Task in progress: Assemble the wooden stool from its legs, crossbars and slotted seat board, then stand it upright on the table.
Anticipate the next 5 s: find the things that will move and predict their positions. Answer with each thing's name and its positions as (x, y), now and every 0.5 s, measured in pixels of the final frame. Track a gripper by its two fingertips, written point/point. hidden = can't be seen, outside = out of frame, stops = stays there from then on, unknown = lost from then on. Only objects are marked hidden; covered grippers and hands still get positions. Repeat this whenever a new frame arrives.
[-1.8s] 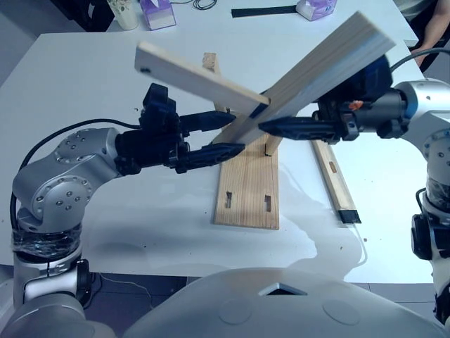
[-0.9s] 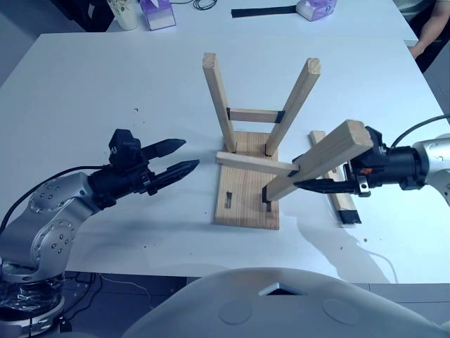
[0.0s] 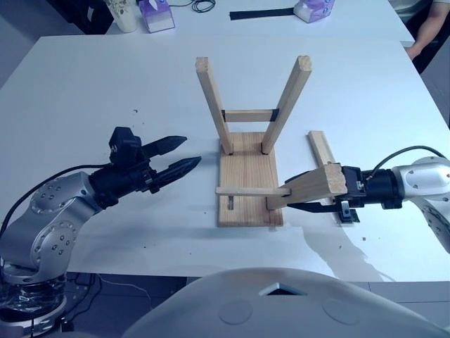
wooden stool leg: (306, 189) (304, 182) (308, 167) (311, 164) stops
wooden crossbar: (253, 192) (252, 188) (258, 178) stops
wooden stool leg: (335, 177) (335, 177) (335, 177) (335, 177) (335, 175) (334, 164) (358, 73) (329, 19) (274, 37) (250, 39) (232, 39)
wooden stool leg: (214, 106) (208, 104) stops
wooden stool leg: (286, 105) (279, 100) (274, 93) stops
wooden crossbar: (250, 115) (243, 113) (240, 108) stops
left gripper: (202, 158)/(188, 138) (203, 154)/(189, 135) (200, 154)/(185, 137) (194, 154)/(177, 138) (191, 146)/(174, 129) (185, 132)/(166, 116) (185, 80)/(165, 67) (223, 30)/(205, 10) (267, 35)/(247, 0) (275, 40)/(261, 6) (274, 52)/(266, 26)
right gripper: (286, 205)/(284, 182) (284, 200)/(283, 175) (307, 197)/(313, 167) (323, 181)/(352, 161) (325, 184)/(349, 172) (327, 175)/(346, 168) (346, 73)/(369, 65) (318, 34)/(336, 7) (288, 74)/(296, 37) (277, 86)/(282, 45) (270, 93)/(275, 53)

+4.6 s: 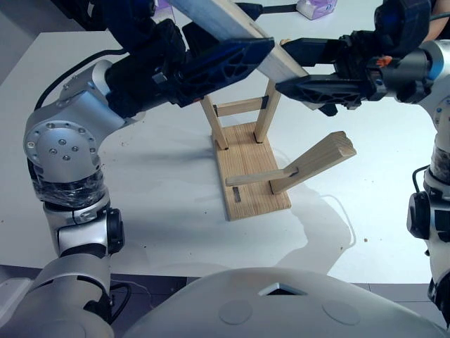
slotted wooden seat board: (250, 170) (250, 170) (250, 170) (250, 170) (250, 170) (250, 170) (250, 170) (248, 169) (250, 165) (251, 162) (252, 140)
wooden stool leg: (311, 164) (311, 164) (311, 164) (311, 164) (311, 164) (311, 164) (310, 164) (308, 164) (308, 160) (309, 158) (307, 122)
wooden crossbar: (262, 176) (262, 176) (262, 176) (262, 176) (262, 176) (262, 176) (261, 176) (258, 175) (258, 169) (259, 167) (264, 136)
wooden stool leg: (246, 39) (229, 39) (221, 42) (164, 111) (168, 160) (192, 180) (197, 185) (197, 182) (206, 171) (215, 164) (226, 137)
wooden stool leg: (205, 102) (205, 102) (205, 102) (205, 102) (205, 102) (205, 102) (205, 102) (205, 101) (208, 96) (213, 92) (209, 75)
wooden stool leg: (274, 92) (274, 92) (274, 92) (274, 92) (274, 92) (274, 92) (274, 92) (273, 92) (276, 88) (281, 87) (269, 65)
wooden crossbar: (240, 107) (240, 107) (240, 107) (240, 107) (240, 107) (240, 107) (240, 107) (240, 106) (243, 102) (247, 99) (240, 79)
left gripper: (275, 41)/(263, 7) (274, 55)/(267, 30) (266, 58)/(259, 35) (210, 128)/(200, 104) (205, 173)/(196, 151) (221, 188)/(213, 167) (225, 194)/(217, 172) (224, 193)/(218, 172) (230, 186)/(225, 164) (236, 180)/(232, 160) (244, 152)/(236, 134)
right gripper: (275, 87)/(280, 46) (269, 94)/(274, 54) (270, 104)/(269, 60) (338, 96)/(347, 62) (353, 100)/(365, 69) (341, 105)/(352, 74) (336, 105)/(347, 74) (329, 110)/(341, 79) (321, 115)/(332, 83) (318, 112)/(330, 82) (326, 15)/(359, 0)

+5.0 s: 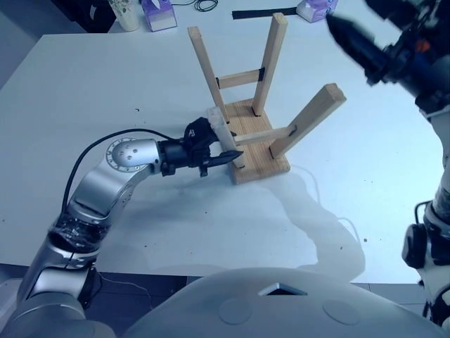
slotted wooden seat board: (252, 140) (251, 133) (250, 134) (249, 134) (247, 133) (245, 132) (243, 130) (243, 130) (247, 132) (251, 134) (256, 137)
wooden stool leg: (307, 122) (304, 111) (303, 111) (301, 110) (299, 109) (295, 107) (291, 106) (292, 105) (301, 104) (309, 103) (317, 102)
wooden crossbar: (264, 136) (264, 125) (264, 125) (262, 125) (260, 125) (257, 124) (254, 123) (256, 122) (268, 123) (280, 124) (291, 122)
wooden stool leg: (226, 137) (230, 127) (230, 127) (228, 127) (227, 127) (223, 126) (220, 125) (224, 126) (238, 130) (252, 135) (267, 137)
wooden stool leg: (209, 75) (207, 70) (207, 70) (204, 71) (202, 71) (198, 69) (195, 67) (194, 68) (197, 73) (199, 78) (203, 84)
wooden stool leg: (269, 65) (264, 58) (264, 58) (262, 59) (259, 59) (256, 57) (253, 55) (251, 55) (252, 56) stops
wooden crossbar: (240, 79) (237, 72) (237, 73) (235, 73) (232, 73) (229, 71) (226, 69) (225, 70) (227, 74) (230, 77) (232, 81)
left gripper: (244, 152)/(236, 134) (246, 142)/(238, 125) (246, 142)/(238, 125) (245, 142)/(236, 125) (243, 141)/(235, 125) (240, 140)/(232, 124) (237, 139)/(229, 123) (237, 140)/(228, 122) (240, 144)/(230, 123) (244, 148)/(233, 123) (255, 161)/(245, 134)
right gripper: (326, 15)/(359, 0) (256, 32)/(281, 14) (236, 120)/(247, 104) (315, 81)/(339, 70) (373, 53)/(405, 44) (344, 69)/(373, 53) (316, 86)/(340, 62) (298, 107)/(318, 80) (297, 136)/(313, 111) (296, 165)/(307, 142) (294, 178)/(303, 156)

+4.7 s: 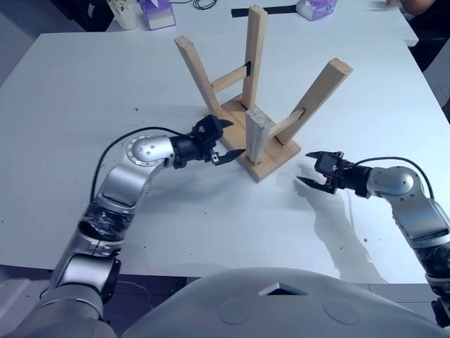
slotted wooden seat board: (253, 135) (258, 137) (260, 139) (260, 139) (258, 148) (255, 158) (253, 164) (255, 169) (255, 174) (251, 184) (246, 191)
wooden stool leg: (313, 103) (319, 101) (323, 100) (323, 100) (316, 97) (308, 97) (301, 99) (296, 100) (289, 106) (279, 129) (276, 155)
wooden crossbar: (285, 124) (295, 121) (301, 120) (301, 120) (302, 125) (302, 131) (300, 134) (299, 127) (296, 118) (285, 123) (281, 143)
wooden stool leg: (257, 137) (274, 138) (284, 139) (284, 139) (299, 146) (312, 154) (317, 158) (318, 138) (314, 115) (298, 109) (290, 127)
wooden stool leg: (200, 80) (205, 87) (208, 92) (208, 92) (206, 116) (204, 142) (203, 159) (202, 144) (200, 122) (197, 115) (199, 128)
wooden stool leg: (254, 58) (253, 60) (252, 61) (252, 61) (235, 74) (219, 89) (209, 100) (208, 104) (209, 110) (206, 133) (209, 157)
wooden crossbar: (231, 79) (232, 83) (233, 85) (233, 85) (225, 103) (217, 122) (213, 134) (210, 129) (207, 121) (202, 126) (205, 145)
left gripper: (245, 150)/(233, 123) (262, 168)/(253, 141) (227, 161)/(213, 138) (199, 131)/(181, 112) (206, 144)/(191, 124) (199, 167)/(185, 145) (191, 180)/(177, 159) (194, 189)/(179, 164) (195, 194)/(181, 167) (184, 192)/(171, 163) (177, 191)/(167, 162)
right gripper: (296, 177)/(305, 155) (293, 179)/(302, 157) (295, 178)/(305, 156) (299, 168)/(310, 147) (301, 163)/(313, 143) (309, 165)/(321, 145) (319, 167)/(331, 148) (319, 176)/(329, 153) (318, 184)/(325, 156) (321, 183)/(327, 152) (317, 190)/(320, 159)

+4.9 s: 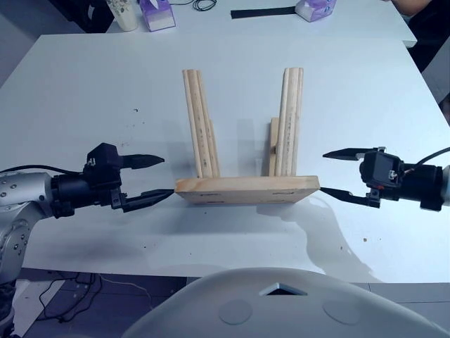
slotted wooden seat board: (246, 191) (246, 191) (245, 192) (245, 192) (247, 187) (250, 151) (208, 104) (194, 68) (226, 79) (244, 97) (252, 120)
wooden stool leg: (276, 155) (276, 155) (275, 156) (275, 156) (281, 153) (288, 146) (247, 107) (229, 83) (254, 92) (265, 98) (266, 102)
wooden crossbar: (281, 143) (281, 143) (281, 143) (281, 144) (287, 137) (293, 124) (241, 88) (219, 64) (249, 73) (263, 80) (267, 86)
wooden stool leg: (290, 127) (289, 127) (289, 128) (289, 128) (295, 115) (299, 92) (237, 66) (211, 44) (244, 45) (263, 52) (270, 62)
wooden stool leg: (199, 128) (199, 128) (199, 129) (199, 129) (191, 118) (185, 102) (155, 94) (137, 77) (174, 70) (192, 71) (199, 78)
wooden stool leg: (210, 157) (209, 157) (209, 157) (209, 157) (206, 157) (198, 156) (182, 135) (177, 115) (196, 116) (205, 117) (207, 118)
wooden crossbar: (205, 145) (205, 145) (205, 145) (205, 145) (199, 141) (192, 134) (169, 117) (159, 98) (186, 96) (200, 98) (204, 102)
left gripper: (175, 190)/(165, 160) (184, 197)/(176, 170) (193, 204)/(186, 180) (200, 209)/(195, 193) (196, 209)/(192, 196) (179, 216)/(174, 199) (175, 178)/(170, 170) (182, 134)/(177, 135) (194, 117)/(186, 125) (198, 128)/(185, 128) (197, 159)/(177, 141)
right gripper: (319, 189)/(322, 156) (308, 195)/(311, 167) (297, 201)/(300, 178) (288, 206)/(290, 192) (298, 206)/(301, 194) (335, 201)/(336, 183) (359, 167)/(365, 156) (354, 164)/(359, 162) (319, 150)/(324, 150) (314, 135)/(323, 133) (329, 119)/(344, 113)

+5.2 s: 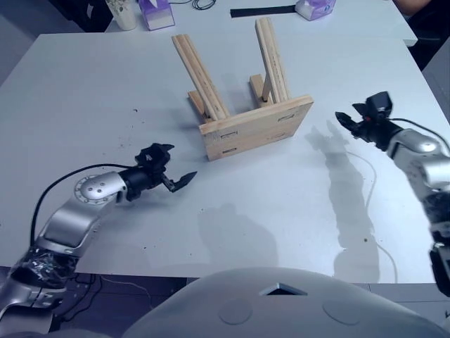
slotted wooden seat board: (255, 129) (245, 144) (238, 156) (240, 157) (249, 152) (254, 118) (247, 99) (237, 104) stops
wooden stool leg: (266, 104) (263, 117) (260, 128) (262, 129) (272, 130) (287, 130) (288, 164) (275, 171) stops
wooden crossbar: (269, 89) (266, 103) (264, 114) (266, 115) (275, 114) (288, 104) (287, 139) (277, 145) stops
wooden stool leg: (274, 66) (270, 80) (268, 92) (270, 92) (281, 90) (291, 71) (285, 117) (279, 124) stops
wooden stool leg: (202, 81) (194, 92) (188, 101) (190, 102) (198, 100) (199, 82) (205, 114) stops
wooden stool leg: (208, 118) (203, 131) (200, 141) (201, 141) (207, 142) (210, 140) (198, 156) (186, 156) stops
wooden crossbar: (206, 104) (200, 116) (195, 125) (196, 125) (203, 125) (205, 115) (202, 134) (194, 133) stops
left gripper: (197, 172)/(174, 146) (202, 187)/(182, 156) (201, 195)/(184, 163) (185, 179)/(167, 157) (194, 179)/(177, 155) (182, 175)/(163, 147) (185, 159)/(165, 128) (174, 171)/(155, 144) (166, 143)/(140, 133) (174, 131)/(148, 124) (179, 127)/(157, 121)
right gripper: (335, 112)/(352, 104) (314, 136)/(327, 124) (298, 153)/(308, 139) (302, 149)/(310, 140) (305, 158)/(308, 152) (337, 139)/(339, 132) (335, 123)/(337, 116) (341, 113)/(350, 106) (337, 119)/(347, 116) (324, 123)/(334, 124) (318, 117)/(330, 114)

